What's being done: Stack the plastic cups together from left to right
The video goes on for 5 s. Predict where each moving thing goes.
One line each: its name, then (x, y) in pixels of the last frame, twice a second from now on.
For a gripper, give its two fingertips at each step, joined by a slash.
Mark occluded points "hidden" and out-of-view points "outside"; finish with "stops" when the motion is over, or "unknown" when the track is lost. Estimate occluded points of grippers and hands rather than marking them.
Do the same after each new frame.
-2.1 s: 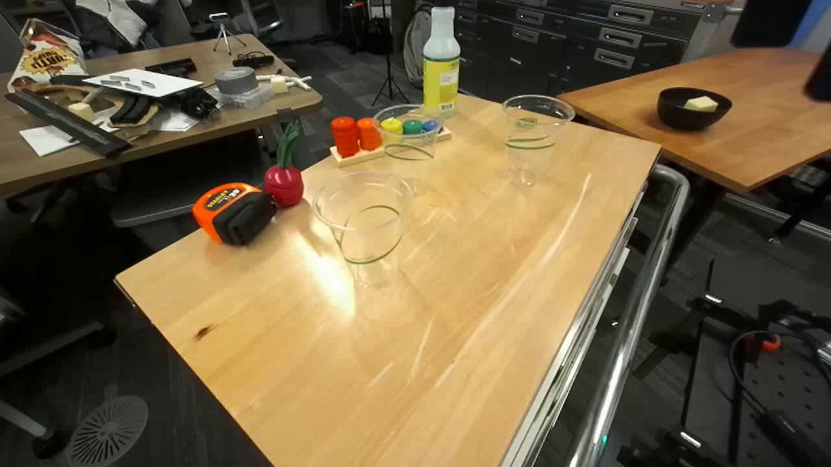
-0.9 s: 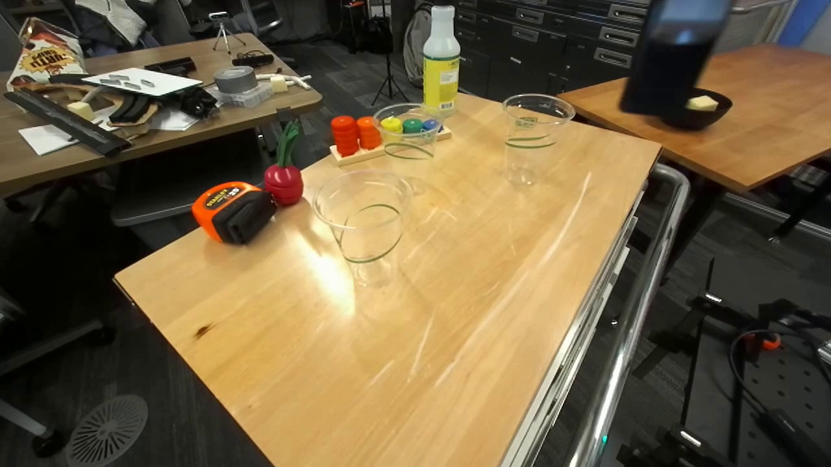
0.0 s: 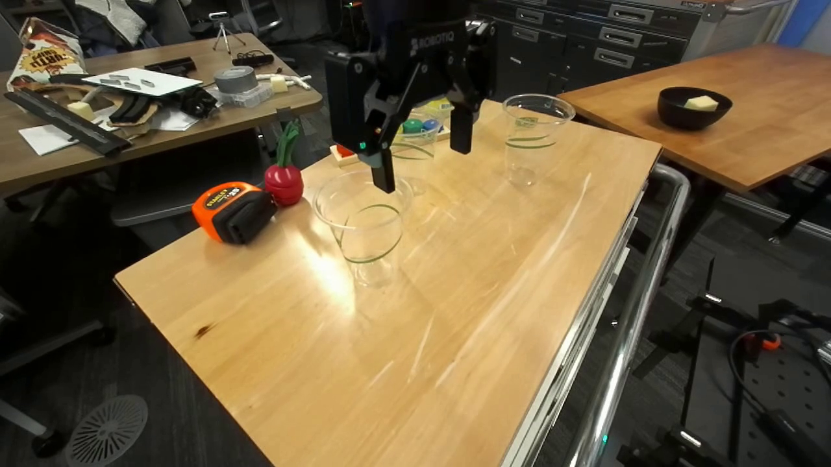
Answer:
clear plastic cup: (366, 230) (366, 230) (360, 230) (336, 165) (313, 100) (363, 13) (406, 38) (404, 77) (406, 127) (408, 149) (409, 150)
gripper: (458, 154)/(388, 189) (436, 174)/(377, 204) (400, 196)/(379, 205) (386, 198)/(382, 199) (359, 70)/(353, 69) outside (444, 9)/(440, 8) (438, 58)/(433, 57) (447, 95)/(428, 92) (475, 91)/(417, 84) (489, 113)/(423, 112)

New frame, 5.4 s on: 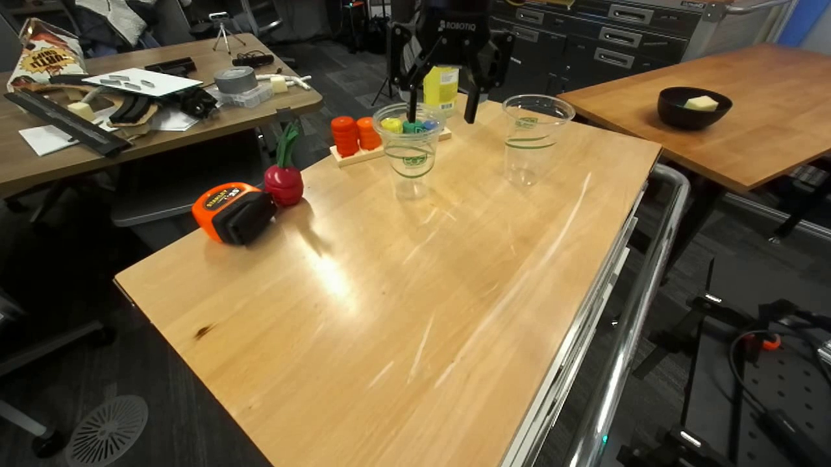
clear plastic cup: (409, 150) (403, 148) (403, 138) (450, 74) (496, 9) (573, 17) (586, 24) (567, 51) (550, 94) (534, 134) (538, 134)
clear plastic cup: (409, 152) (403, 151) (405, 142) (450, 78) (496, 14) (571, 22) (583, 29) (565, 56) (549, 98) (534, 137) (536, 136)
gripper: (468, 122)/(413, 122) (438, 129)/(421, 128) (429, 126)/(424, 126) (443, 42)/(437, 41) outside outside outside (597, 30)/(591, 27) (574, 66)/(568, 64) (587, 89)/(553, 76) (652, 71)/(574, 57)

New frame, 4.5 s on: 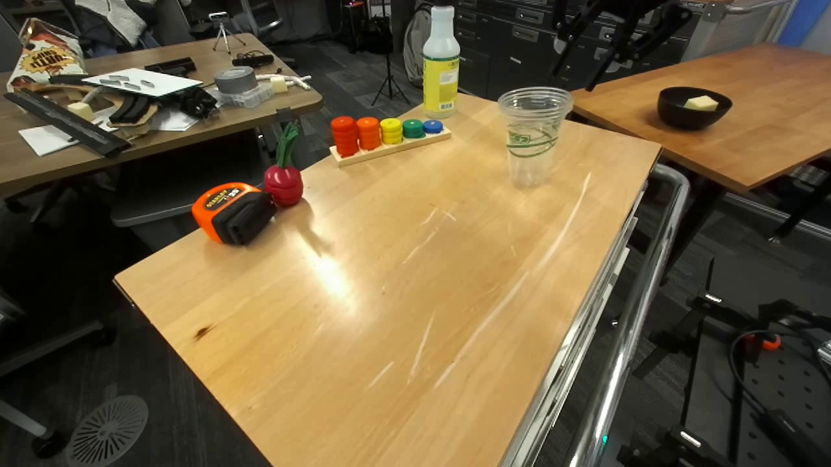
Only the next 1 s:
gripper: (585, 89)/(554, 76) (647, 76)/(570, 61) outside

